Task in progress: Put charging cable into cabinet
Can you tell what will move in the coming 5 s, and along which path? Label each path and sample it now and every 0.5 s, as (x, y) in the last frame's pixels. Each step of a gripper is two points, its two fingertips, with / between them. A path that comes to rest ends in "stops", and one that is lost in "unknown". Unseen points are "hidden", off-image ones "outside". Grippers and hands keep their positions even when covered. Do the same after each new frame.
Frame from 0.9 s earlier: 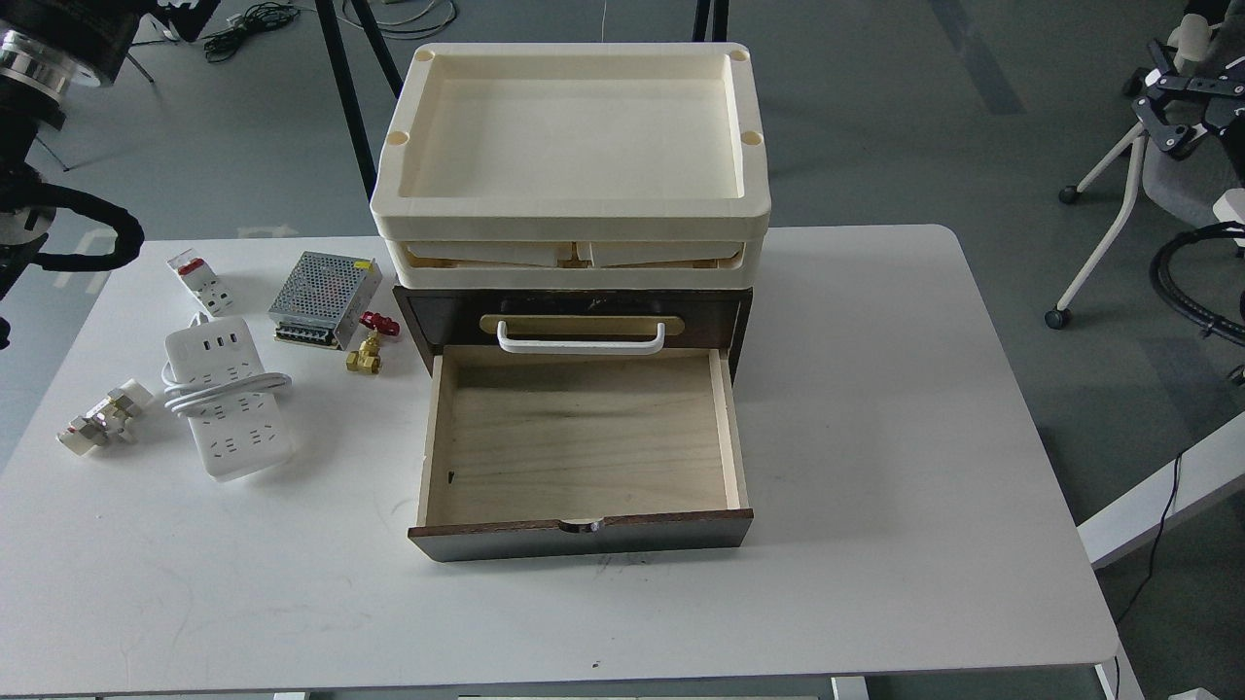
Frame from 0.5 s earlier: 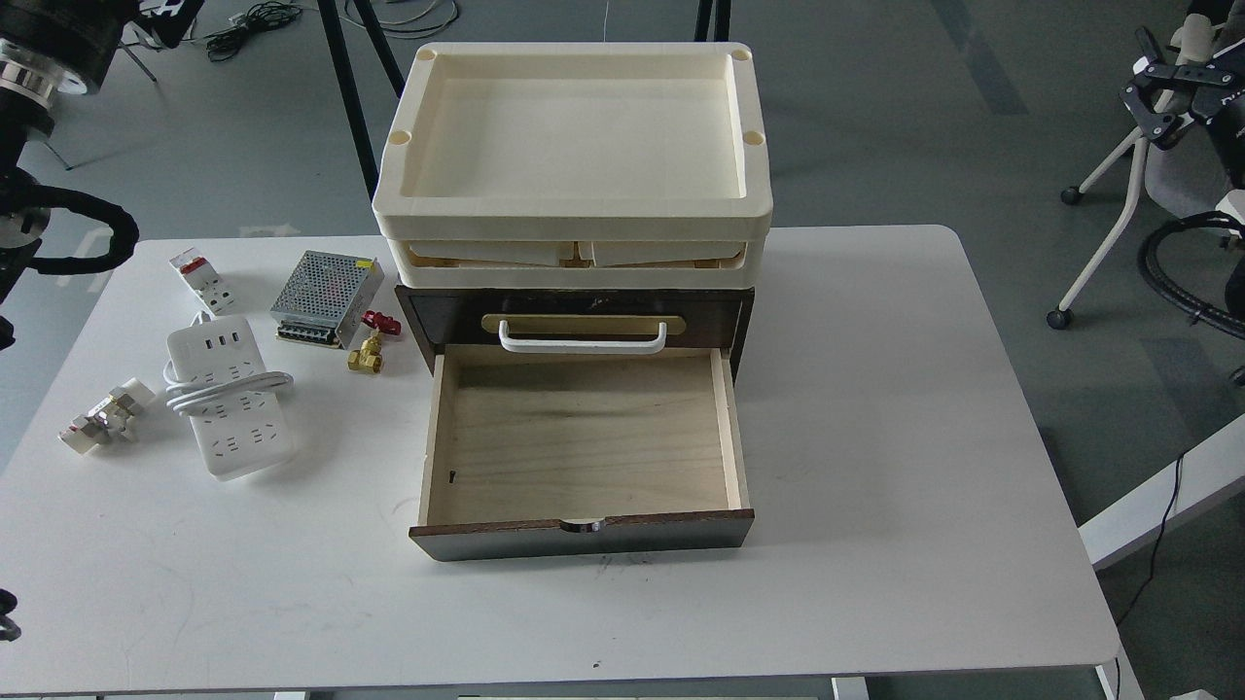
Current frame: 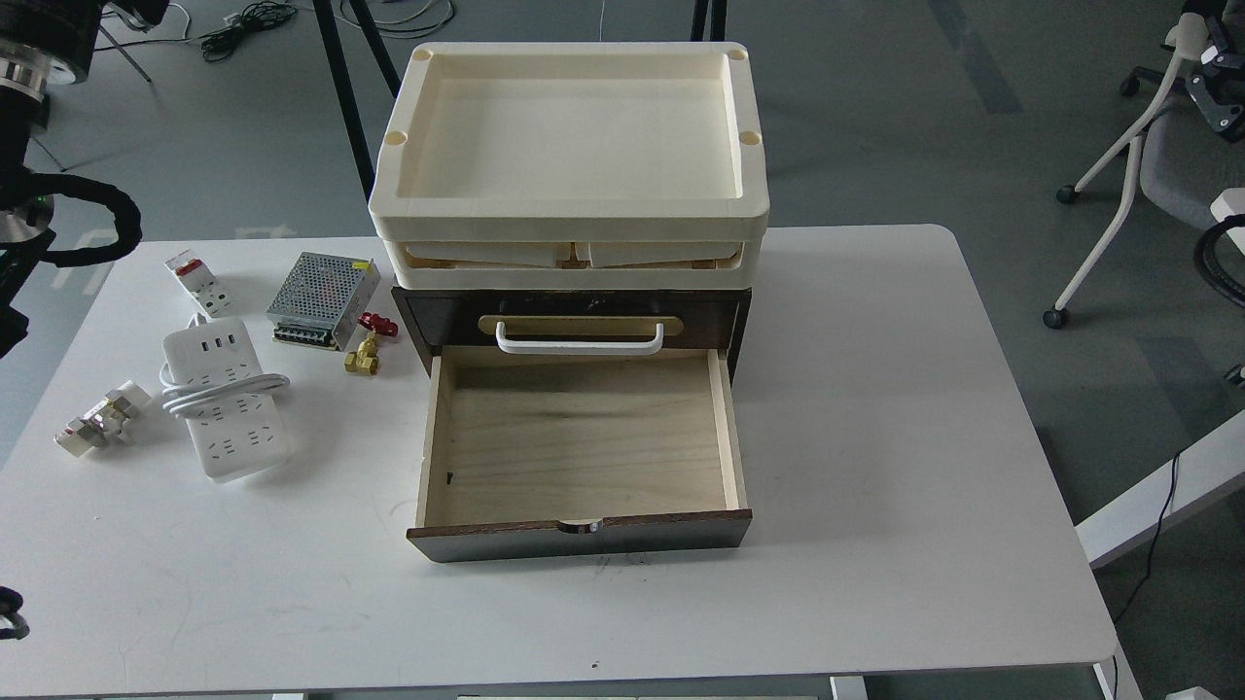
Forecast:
white power strip with coiled cable: (228, 397) (228, 397) (228, 397) (228, 397) (228, 397) (228, 397) (230, 388) (234, 373) (206, 338) (125, 387) (416, 447)
robot's left gripper: outside outside/(279, 50) (297, 318)/(237, 274) (307, 381)/(249, 337) (285, 387)/(233, 348) (272, 395)/(228, 361) (248, 391)/(215, 361) (244, 370)/(240, 366) (205, 310)/(205, 310) (79, 323)/(78, 322) (344, 405)/(344, 405)
robot's right gripper: outside/(1224, 15) outside/(1215, 83) outside/(1211, 112) outside/(1218, 134) outside/(1216, 143) outside/(1220, 175) outside/(1218, 187) outside/(1217, 200) outside/(1215, 224) outside/(1222, 220) outside/(1216, 234)

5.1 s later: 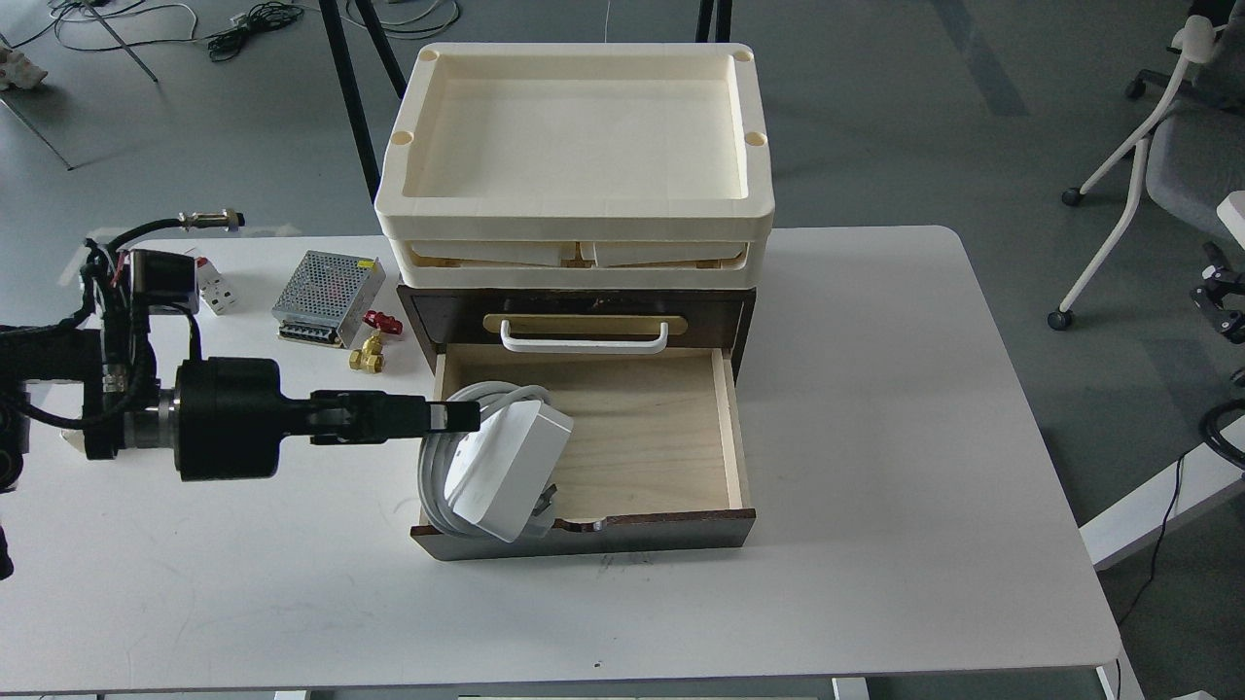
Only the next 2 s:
white power strip with coiled cable: (500, 463) (589, 438) (557, 424) (590, 441) (623, 458)
robot's left gripper: (439, 408)/(439, 408) (560, 401)/(560, 401) (528, 386)/(527, 387) (529, 380)/(504, 398) (525, 367)/(498, 393)
robot's right gripper: outside/(1217, 240) outside/(1230, 259) outside/(1225, 271) outside/(1230, 283) outside/(1237, 299)

